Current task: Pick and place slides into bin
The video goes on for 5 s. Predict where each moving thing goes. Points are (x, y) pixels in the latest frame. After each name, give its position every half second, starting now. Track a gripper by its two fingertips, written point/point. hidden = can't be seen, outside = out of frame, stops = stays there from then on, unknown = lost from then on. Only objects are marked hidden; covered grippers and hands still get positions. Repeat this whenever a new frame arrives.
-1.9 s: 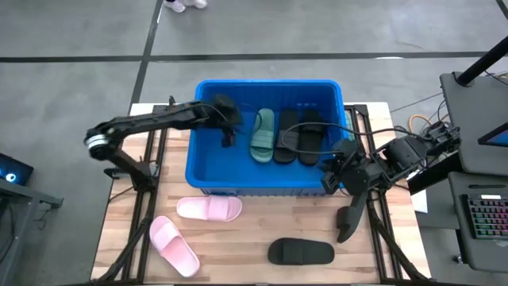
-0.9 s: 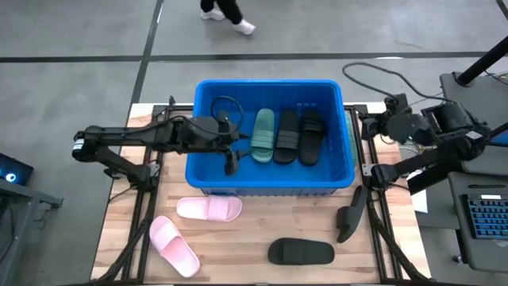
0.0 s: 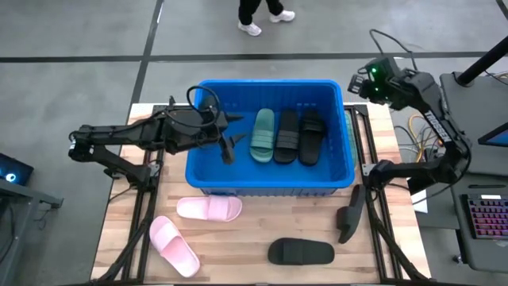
robot's left gripper: (244, 115)/(249, 128) (237, 105)/(243, 118) (231, 88)/(239, 101) (232, 83)/(240, 95) (230, 80)/(239, 92) (230, 79)/(239, 91) (230, 80)/(239, 92) (230, 80)/(239, 91) (233, 81)/(241, 92) stops
robot's right gripper: (363, 91)/(368, 93) (363, 101)/(366, 105) (358, 117)/(361, 120) (357, 128)/(358, 130) (361, 130)/(362, 132) (358, 130)/(360, 132) (359, 136)/(360, 137) (360, 134)/(363, 135) (362, 131)/(362, 131) (354, 129)/(359, 132) (349, 126)/(356, 132)

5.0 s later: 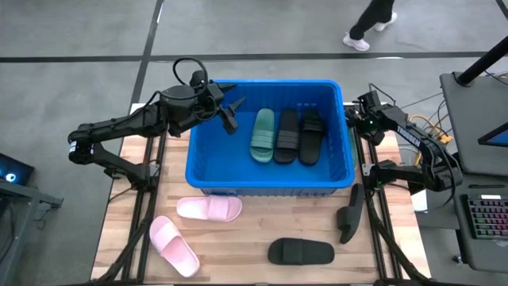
green slide: (348, 139) (348, 140) (348, 141) (348, 141) (348, 141) (348, 141) (348, 139) (350, 132) (358, 117) (367, 102) (362, 79)
robot's right gripper: (349, 126)/(356, 131) (347, 127)/(353, 133) (343, 133)/(349, 139) (344, 135)/(350, 141) (344, 136)/(347, 139) (345, 136)/(347, 137) (349, 131)/(349, 132) (357, 123)/(357, 123) (369, 107)/(369, 107) (378, 95)/(379, 95) (388, 66)/(388, 66)

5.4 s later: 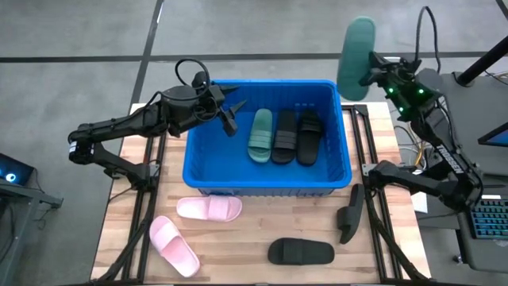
green slide: (356, 59) (333, 74) (296, 94) (259, 139) (245, 160) (242, 164) stops
robot's left gripper: (237, 85)/(245, 97) (233, 83)/(241, 94) (239, 86)/(245, 99) (232, 85)/(236, 97) (234, 98)/(238, 110) (242, 144)/(246, 150) (242, 149)/(246, 155) (247, 149)/(253, 154) (242, 154)/(249, 159) (243, 156)/(251, 163) (246, 161)/(252, 167)
robot's right gripper: (372, 52)/(372, 52) (350, 65)/(350, 65) (303, 70)/(303, 70) (283, 70)/(283, 70) (278, 89)/(278, 89) (286, 85)/(287, 85) (287, 93)/(287, 93) stops

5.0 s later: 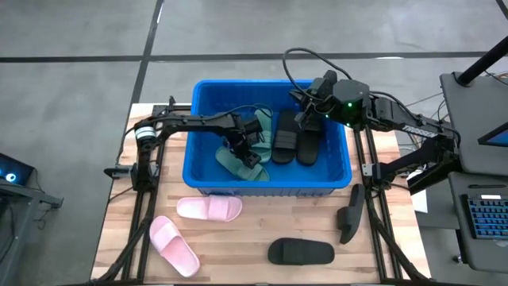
green slide: (242, 164) (240, 163) (235, 154) (234, 149) (232, 144) (234, 140) (237, 138) (239, 136) stops
robot's left gripper: (246, 161)/(252, 167) (249, 165)/(249, 165) (238, 161)/(238, 161) (225, 150)/(225, 150) (229, 144)/(229, 144) (238, 140)/(238, 140) (243, 137)/(243, 137) (244, 135)/(244, 135) (248, 134)/(248, 134) (247, 132)/(247, 134) (248, 124)/(248, 131)
robot's right gripper: (290, 92)/(290, 91) (297, 84)/(297, 83) (300, 82)/(301, 82) (298, 87)/(299, 87) (296, 91)/(296, 91) (295, 95)/(295, 95) (294, 97)/(294, 97) (293, 98)/(294, 98) stops

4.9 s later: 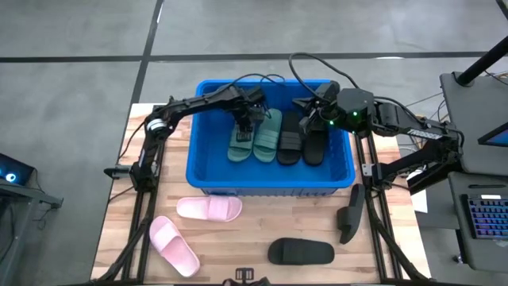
robot's left gripper: (249, 125)/(248, 131) (244, 124)/(244, 134) (240, 115)/(241, 128) (232, 102)/(236, 116) (242, 119)/(248, 133) (245, 158)/(250, 174) (226, 181)/(230, 198) (206, 212)/(213, 226) (197, 212)/(209, 217) (208, 212)/(219, 214) (212, 214)/(223, 216)
robot's right gripper: (292, 101)/(292, 101) (292, 101)/(292, 101) (291, 102)/(291, 102) (293, 102)/(293, 102) (304, 120)/(304, 120) (326, 161)/(326, 161) (324, 201)/(324, 201) (308, 228)/(309, 228) (314, 227)/(314, 226) (319, 232)/(319, 232) (318, 232)/(318, 232)

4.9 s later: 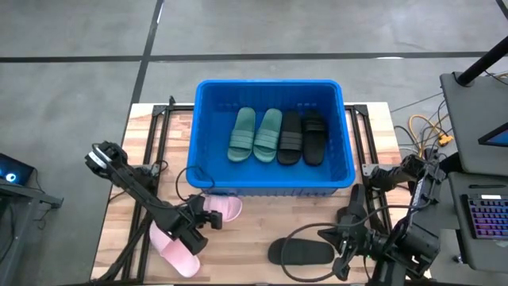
pink slide: (209, 208) (208, 209) (213, 218) (221, 221) (227, 184) (235, 151) (245, 146) (253, 142) (254, 139) (237, 139) (224, 146)
robot's left gripper: (211, 213)/(222, 215) (216, 214)/(223, 215) (226, 224)/(226, 224) (230, 231)/(230, 231) (233, 181)/(233, 181) (242, 159)/(242, 159) (251, 149)/(251, 149) (264, 145)/(264, 145) (260, 146)/(260, 146) (231, 154)/(231, 154) (219, 161)/(219, 161)
robot's right gripper: (318, 232)/(318, 232) (315, 231)/(316, 230) (315, 230)/(315, 230) (316, 228)/(316, 228) (315, 216)/(315, 215) (305, 188)/(305, 187) (310, 151)/(310, 151) (314, 139)/(314, 139) (309, 129)/(309, 129) (289, 116)/(289, 116) (280, 117)/(280, 117)

